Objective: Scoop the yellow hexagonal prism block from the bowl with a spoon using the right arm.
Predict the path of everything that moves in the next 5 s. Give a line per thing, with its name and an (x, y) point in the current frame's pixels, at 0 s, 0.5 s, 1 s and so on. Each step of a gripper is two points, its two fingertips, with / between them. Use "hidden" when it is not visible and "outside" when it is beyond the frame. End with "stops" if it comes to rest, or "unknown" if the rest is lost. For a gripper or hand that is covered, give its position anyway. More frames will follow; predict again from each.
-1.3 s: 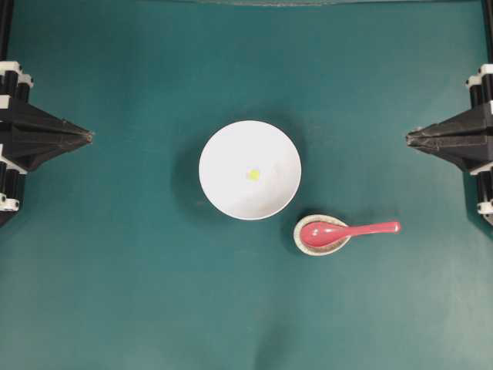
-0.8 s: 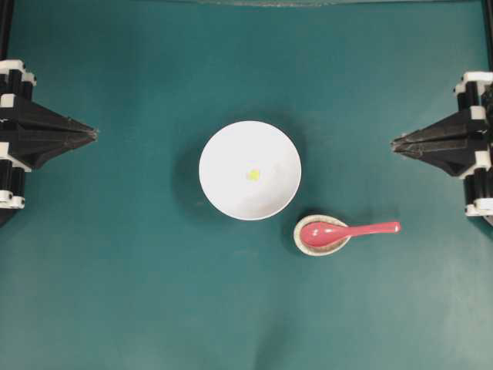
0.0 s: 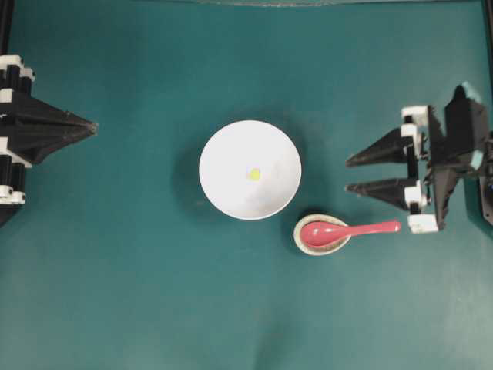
red spoon: (344, 232) (344, 232) (344, 232) (344, 232) (344, 232) (343, 228) (340, 217) (338, 207) (328, 194) (313, 180) (298, 166)
robot's left gripper: (88, 128)/(88, 135) (88, 128)/(88, 135) (92, 128)/(91, 136) (94, 129)/(94, 137) (96, 131)/(96, 138) (98, 131)/(98, 139) (98, 131)/(98, 138) (97, 130)/(97, 138) (98, 130)/(98, 137) (102, 132)/(101, 139) (102, 132)/(102, 139)
robot's right gripper: (353, 201)/(351, 155) (347, 246)/(342, 203) (362, 252)/(356, 210) (362, 251)/(358, 210) (364, 252)/(359, 211) (364, 252)/(358, 211) (363, 244)/(359, 218) (364, 232)/(360, 203) (352, 193)/(350, 164) (324, 169)/(325, 142) (305, 172)/(307, 146)

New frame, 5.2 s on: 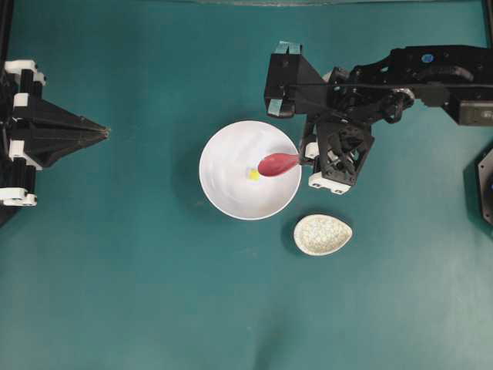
red spoon: (293, 161) (290, 163) (288, 167) (277, 170) (260, 165) (250, 161) (250, 163) (259, 165) (274, 154) (282, 147) (281, 146)
yellow hexagonal block: (253, 175) (253, 175) (253, 175) (238, 173) (223, 165) (213, 161) (215, 162) (226, 164) (247, 151) (258, 144) (257, 143)
robot's right gripper: (306, 169)/(309, 143) (301, 171)/(305, 146) (299, 177)/(302, 153) (285, 180)/(289, 156) (267, 173)/(271, 149) (256, 169)/(260, 144) (256, 172)/(260, 147) (272, 177)/(275, 152) (300, 166)/(303, 138) (306, 163)/(308, 134) (303, 162)/(305, 132)

